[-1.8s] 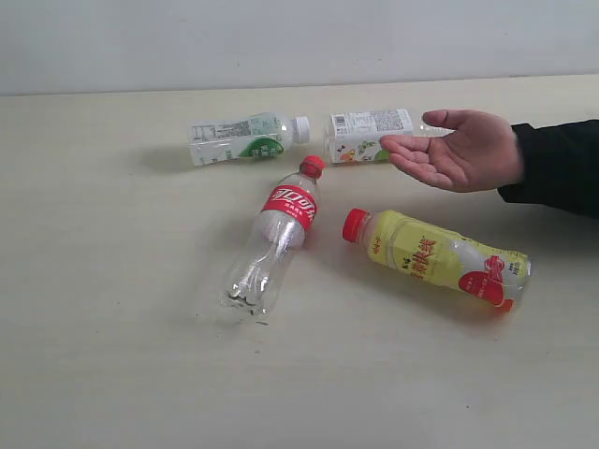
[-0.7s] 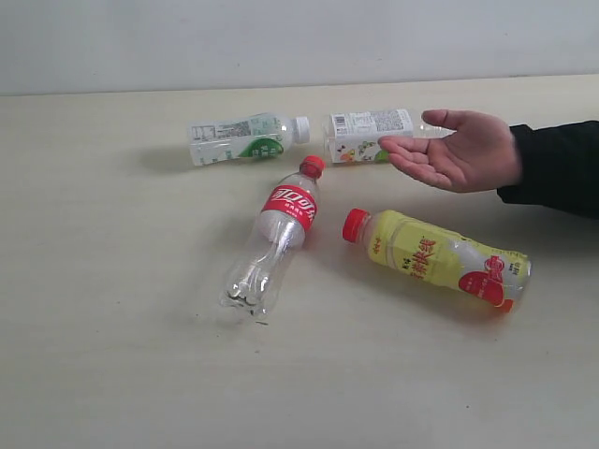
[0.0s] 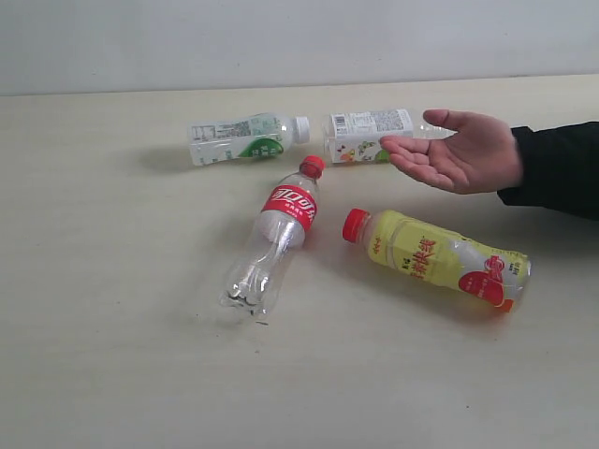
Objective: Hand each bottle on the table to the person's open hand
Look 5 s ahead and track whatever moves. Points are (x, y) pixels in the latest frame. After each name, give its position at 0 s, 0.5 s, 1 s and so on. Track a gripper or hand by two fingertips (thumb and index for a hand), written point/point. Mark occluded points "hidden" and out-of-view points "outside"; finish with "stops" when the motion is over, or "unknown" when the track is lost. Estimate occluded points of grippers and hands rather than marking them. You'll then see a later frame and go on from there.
clear cola bottle with red label: (276, 239) (276, 239) (276, 239) (276, 239) (276, 239) (276, 239) (274, 235) (268, 217) (328, 157) (427, 88) (489, 67)
robot's left gripper: outside outside (18, 87)/(18, 87) (191, 190)/(192, 190) (242, 178)/(302, 209) (262, 220)/(319, 247) (262, 249)/(312, 275) (262, 261)/(296, 277) (287, 199)/(331, 206) (441, 108)/(487, 74) (508, 92)/(563, 69)

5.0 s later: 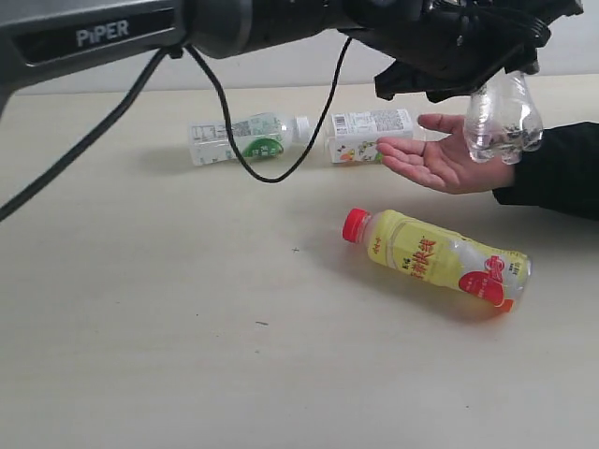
clear cola bottle with red label: (489, 67) (429, 101) (448, 130) (445, 133) (442, 137) (443, 138) (444, 136) (471, 103) hidden hidden hidden
person's hand: (418, 120)/(378, 141) (418, 120)/(377, 140) (417, 121)/(377, 143) (417, 122)/(378, 145) (417, 122)/(379, 147) (396, 123)/(375, 143) (392, 122)/(377, 140) (436, 93)/(420, 95) outside outside outside
robot's left gripper: (508, 92)/(563, 69) (420, 128)/(469, 117) (451, 155)/(495, 139) (454, 164)/(496, 147) (436, 170)/(524, 134) (430, 107)/(532, 80) (422, 66)/(446, 73) (370, 122)/(374, 124) (260, 139)/(263, 141) (221, 183)/(224, 185) (225, 175)/(228, 177)

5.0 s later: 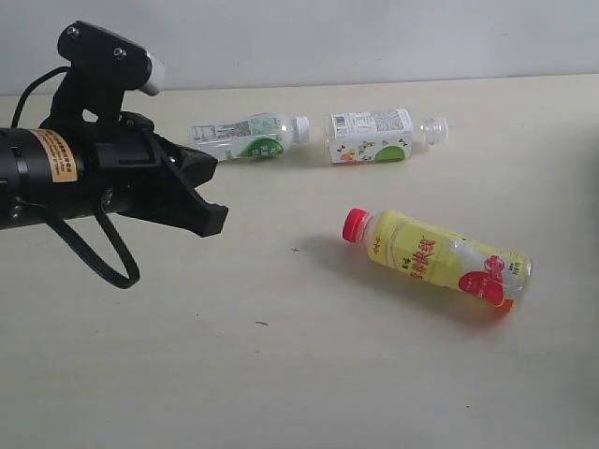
white-capped bottle with green label: (247, 139) (247, 139) (247, 139) (247, 139) (247, 139) (247, 139) (247, 139) (245, 124) (246, 88) (273, 72) (354, 107)
person's hand: outside (432, 77)/(400, 79) (420, 99)/(383, 109) (417, 105)/(378, 119) (418, 103)/(380, 118) (418, 104)/(379, 120) (417, 106)/(378, 123) stops
robot's left gripper: (225, 175)/(228, 177) (214, 154)/(215, 155) outside (204, 59)/(205, 60) (226, 67)/(233, 118) (241, 100)/(249, 144) (245, 126)/(254, 168) (247, 138)/(254, 169) (234, 95)/(251, 120) (273, 74)/(306, 94) (349, 121)/(407, 136)

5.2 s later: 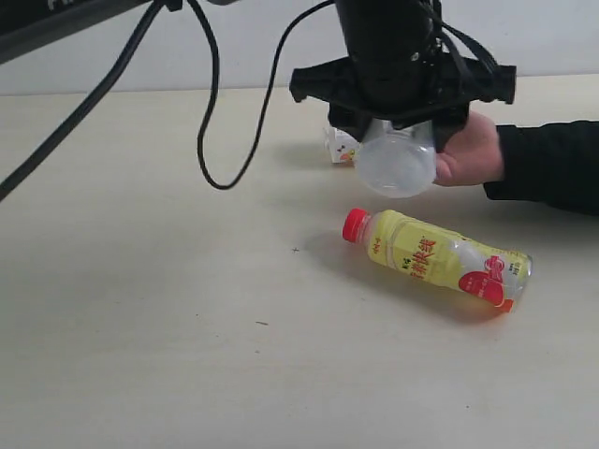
white-capped bottle with green label: (397, 129) (494, 119) (440, 123) (444, 122) (446, 117) (445, 120) (440, 124) (459, 121) (477, 117) hidden hidden
person's hand: (415, 109)/(375, 126) (416, 109)/(376, 128) (416, 109)/(378, 131) (417, 109)/(388, 132) (418, 108)/(397, 128) (418, 108)/(398, 128) (418, 108)/(395, 129) (438, 97)/(414, 113) (459, 86)/(433, 96) outside outside
robot's left gripper: (386, 149)/(455, 153) (514, 155)/(580, 122) (437, 150)/(493, 127) (448, 156)/(500, 130) (449, 149)/(500, 123) (445, 158)/(504, 135) (426, 153)/(507, 128) (415, 103)/(496, 97) (431, 77)/(432, 78) (282, 9)/(282, 9) outside

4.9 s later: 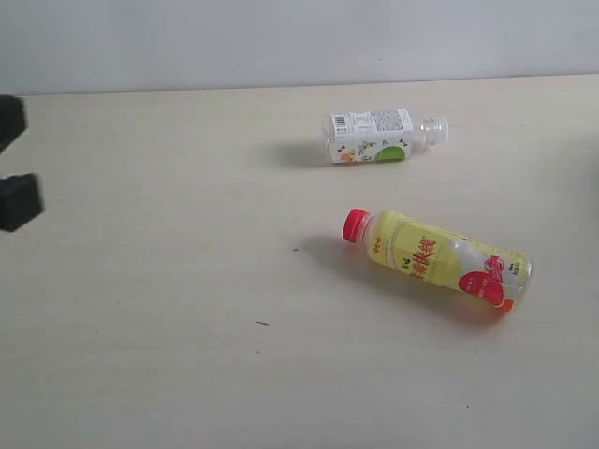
person's hand: outside outside (439, 102)/(406, 108) (433, 110)/(398, 119) (428, 116)/(392, 128) (427, 117)/(390, 130) (426, 118)/(389, 133) (425, 118)/(388, 134) stops
robot's left gripper: (48, 107)/(48, 108) outside outside stops
robot's right gripper: outside outside outside outside outside outside (419, 230)/(432, 203) (432, 270)/(451, 213) (405, 272)/(425, 218) (402, 286)/(421, 234) (410, 288)/(424, 248)

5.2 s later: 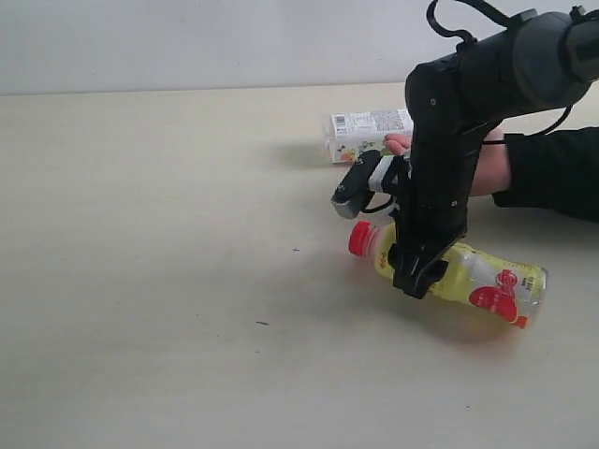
yellow bottle with red cap: (450, 273) (463, 195) (505, 94) (488, 112) (470, 129) (453, 146) (459, 145) (465, 143) hidden hidden hidden
person's hand: (423, 120)/(386, 137) (423, 121)/(386, 138) (422, 122)/(385, 138) (424, 119)/(385, 135) (426, 117)/(386, 132) (429, 114)/(387, 129) (434, 113)/(394, 129) (440, 112)/(402, 128) outside outside outside
robot's right gripper: (414, 294)/(429, 255) (411, 212)/(442, 174) (450, 85)/(505, 68) (425, 140)/(472, 126) (423, 139)/(469, 125) (408, 133)/(472, 115) (425, 60)/(501, 36) outside outside outside outside

